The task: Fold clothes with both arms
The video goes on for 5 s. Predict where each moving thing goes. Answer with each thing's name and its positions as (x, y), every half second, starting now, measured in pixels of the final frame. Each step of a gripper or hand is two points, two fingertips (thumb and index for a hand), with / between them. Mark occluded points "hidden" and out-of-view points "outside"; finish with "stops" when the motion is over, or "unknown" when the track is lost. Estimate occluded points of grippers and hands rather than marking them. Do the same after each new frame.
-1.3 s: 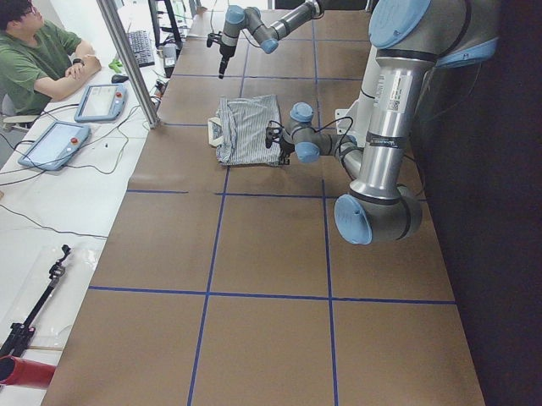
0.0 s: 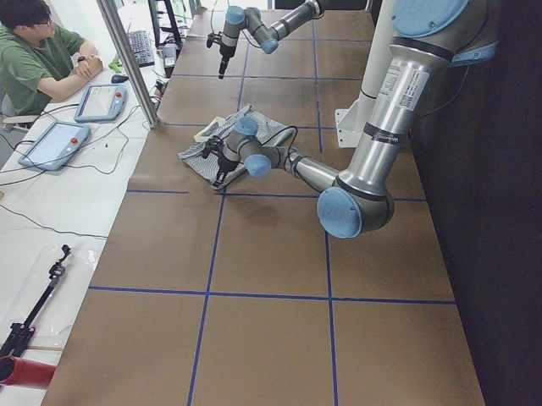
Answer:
striped polo shirt: (235, 148) (228, 152) (222, 156) (215, 159) (215, 159) (215, 159) (215, 159) (222, 151) (234, 138) (240, 131) (241, 128)
human hand on the left: (86, 64)/(91, 68) (88, 63)/(93, 64) (90, 63)/(95, 61) (91, 62)/(97, 58) (91, 61)/(96, 58) (90, 61)/(96, 58) (90, 61)/(96, 58) (90, 61)/(95, 59) (90, 62)/(95, 59) (87, 60)/(90, 58) (81, 58)/(81, 56)
human hand on the right: (80, 68)/(77, 74) (78, 68)/(74, 73) (76, 68)/(71, 73) (74, 68)/(69, 73) (75, 68)/(70, 73) (77, 68)/(71, 73) (78, 69)/(72, 74) (78, 69)/(72, 74) (78, 69)/(72, 74) (74, 67)/(68, 73) (67, 65)/(62, 71)
robot's left gripper: (215, 186)/(215, 185) (171, 186)/(171, 186) (160, 190)/(167, 181) (159, 187)/(170, 174) (160, 188)/(171, 174) (160, 188)/(172, 174) (160, 187)/(172, 174) (162, 185)/(173, 171) (163, 182)/(174, 168) stops
robot's right gripper: (222, 80)/(225, 71) (222, 80)/(225, 71) (218, 84)/(223, 75) (212, 105)/(219, 100) (214, 125)/(221, 121) (216, 128)/(222, 125) (218, 128)/(220, 127) (221, 122)/(222, 122) (240, 109)/(240, 109) (253, 102)/(253, 102) (253, 98)/(257, 95)

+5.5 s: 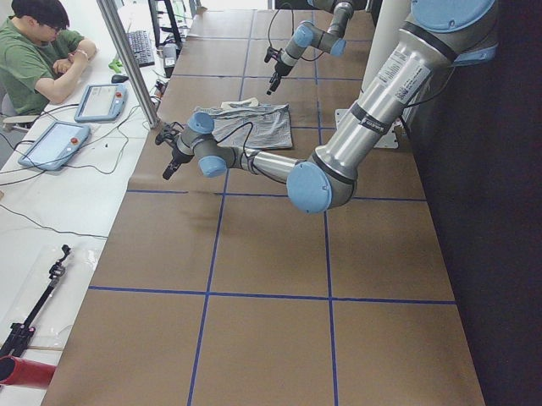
human hand on the left: (75, 55)/(70, 54) (79, 56)/(74, 54) (79, 56)/(78, 55) (80, 55)/(86, 55) (80, 56)/(86, 56) (80, 56)/(86, 57) (78, 57)/(85, 59) (77, 57)/(83, 60) (76, 57)/(83, 60) (76, 57)/(83, 61) (69, 50)/(76, 51)
human hand on the right: (58, 63)/(54, 69) (63, 65)/(60, 71) (68, 68)/(66, 75) (75, 74)/(74, 81) stops
robot's left gripper: (166, 179)/(178, 164) (168, 176)/(179, 162) (168, 176)/(180, 162) (168, 176)/(180, 162) (168, 175)/(180, 161) (169, 175)/(180, 161) (169, 175)/(180, 161) (169, 175)/(181, 160) (169, 174)/(181, 160) (170, 174)/(182, 160) (183, 170)/(193, 154)
robot's right gripper: (268, 95)/(271, 85) (274, 100)/(273, 89) (285, 105)/(277, 91) (291, 109)/(283, 98) (289, 110)/(282, 101) (288, 110)/(282, 103) (284, 106)/(283, 105) (280, 99)/(280, 99) (287, 100)/(287, 100) (290, 100)/(287, 94) (278, 87)/(275, 80)

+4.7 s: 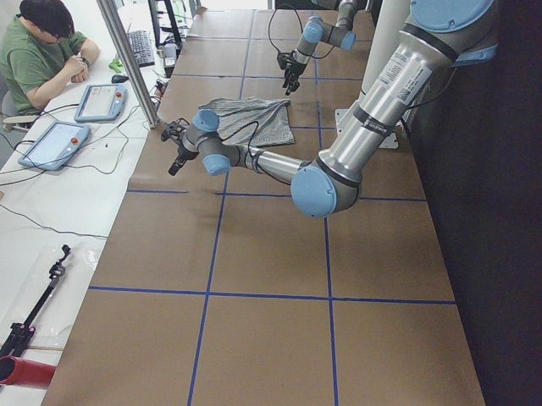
human hand on the left: (76, 58)/(83, 61) (65, 46)/(72, 46) (54, 34)/(61, 30) (57, 32)/(63, 29) (65, 40)/(71, 39) (71, 50)/(78, 51) (77, 58)/(84, 61) stops
robot's left gripper: (173, 174)/(185, 160) (193, 164)/(202, 147) (242, 145)/(246, 126) (276, 141)/(275, 126) (282, 142)/(281, 132) (284, 143)/(284, 134) (287, 143)/(287, 134) (288, 143)/(288, 136) (288, 145)/(288, 139) (287, 141)/(287, 141) (287, 147)/(287, 147)
robot's right gripper: (287, 96)/(284, 89) (273, 83)/(272, 76) (267, 76)/(268, 71) (263, 73)/(266, 70) stops

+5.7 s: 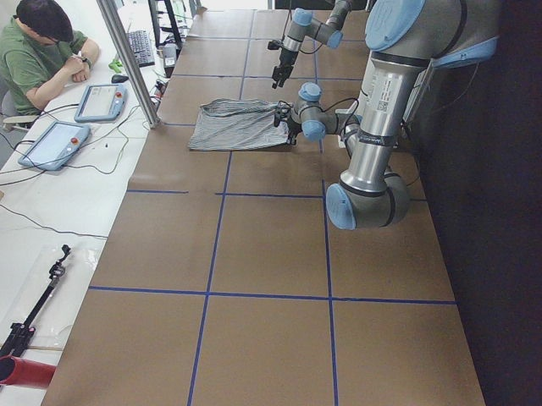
striped polo shirt: (241, 124) (241, 124) (241, 124) (241, 124) (241, 124) (241, 124) (241, 124) (242, 124) (243, 124) (250, 124) (261, 123)
robot's left gripper: (288, 144)/(288, 144) (288, 143)/(288, 143) (288, 142)/(288, 142) (288, 142)/(288, 142) (288, 142)/(288, 142) (288, 142)/(288, 142) (288, 142)/(288, 142) (288, 141)/(288, 141) (288, 140)/(288, 140) (291, 132)/(291, 132) (305, 111)/(305, 111)
robot's right gripper: (274, 90)/(281, 88) (285, 104)/(292, 101) (283, 114)/(290, 110) (280, 113)/(287, 108) (279, 113)/(287, 108) (281, 114)/(288, 108) (281, 115)/(288, 109) (281, 115)/(288, 110) (284, 113)/(284, 113) (285, 109)/(285, 109) (294, 87)/(294, 87)

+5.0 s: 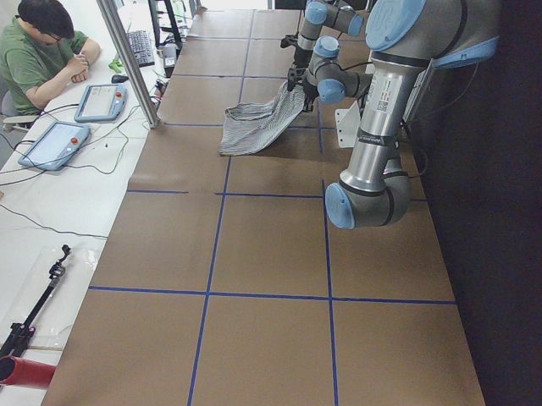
human hand on the left: (80, 56)/(86, 59) (81, 55)/(87, 58) (81, 55)/(87, 58) (70, 69)/(75, 72) (57, 84)/(62, 87) (46, 99)/(50, 101) (46, 96)/(51, 100) (42, 99)/(47, 104) (37, 104)/(43, 108) (32, 108)/(39, 113) (39, 103)/(44, 107)
human hand on the right: (74, 75)/(73, 82) (75, 76)/(73, 82) (76, 77)/(74, 83) (68, 75)/(67, 82) (59, 74)/(60, 81) (51, 72)/(54, 80) (55, 75)/(61, 81) (53, 79)/(59, 85) (50, 84)/(55, 90) (48, 89)/(52, 94) (49, 83)/(54, 88)
robot's left gripper: (304, 112)/(304, 112) (300, 111)/(300, 111) (277, 116)/(277, 116) (256, 126)/(256, 125) (244, 137)/(244, 137) (242, 141)/(242, 140) (226, 146)/(230, 138) (214, 157)/(224, 142) stops
robot's right gripper: (293, 88)/(294, 88) (292, 90)/(292, 90) (268, 97)/(268, 97) (248, 109)/(248, 108) (245, 112)/(246, 112) (246, 113)/(247, 113) (241, 114)/(248, 106) (256, 122)/(259, 110) (263, 130)/(263, 116) (252, 128)/(252, 114) (224, 120)/(226, 106)

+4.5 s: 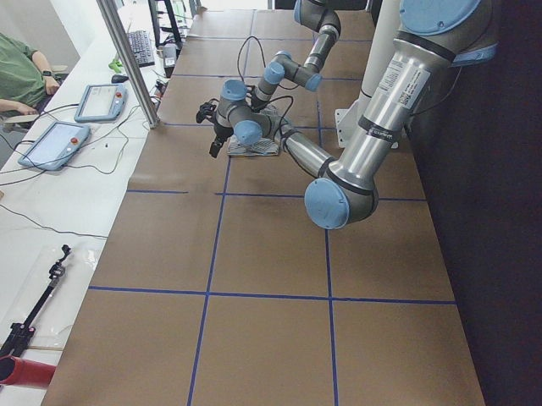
human hand on the left: (32, 108)/(39, 113) (39, 103)/(45, 107) (46, 97)/(51, 100) (48, 96)/(53, 98) (48, 95)/(53, 97) (47, 95)/(53, 97) (47, 94)/(53, 96) (43, 86)/(50, 90) (39, 78)/(47, 82) (35, 62)/(43, 66) (33, 25)/(40, 26)
human hand on the right: (47, 89)/(52, 95) (49, 83)/(54, 88) (50, 77)/(57, 81) outside outside outside (56, 70)/(63, 73) (49, 64)/(57, 68) (41, 58)/(50, 62) (35, 52)/(43, 58) (31, 51)/(36, 59)
robot's left gripper: (215, 157)/(224, 142) (215, 157)/(224, 142) (223, 156)/(230, 140) (228, 153)/(235, 138) (228, 153)/(235, 138) (228, 152)/(235, 137) (228, 152)/(235, 137) (232, 153)/(237, 139) (235, 153)/(240, 139) (230, 158)/(235, 145) (216, 168)/(223, 155)
robot's right gripper: (251, 128)/(251, 114) (222, 119)/(225, 105) (207, 101)/(210, 89) (222, 107)/(224, 94) (239, 119)/(239, 104) (242, 116)/(240, 100) (226, 99)/(223, 84) (215, 92)/(213, 78) stops

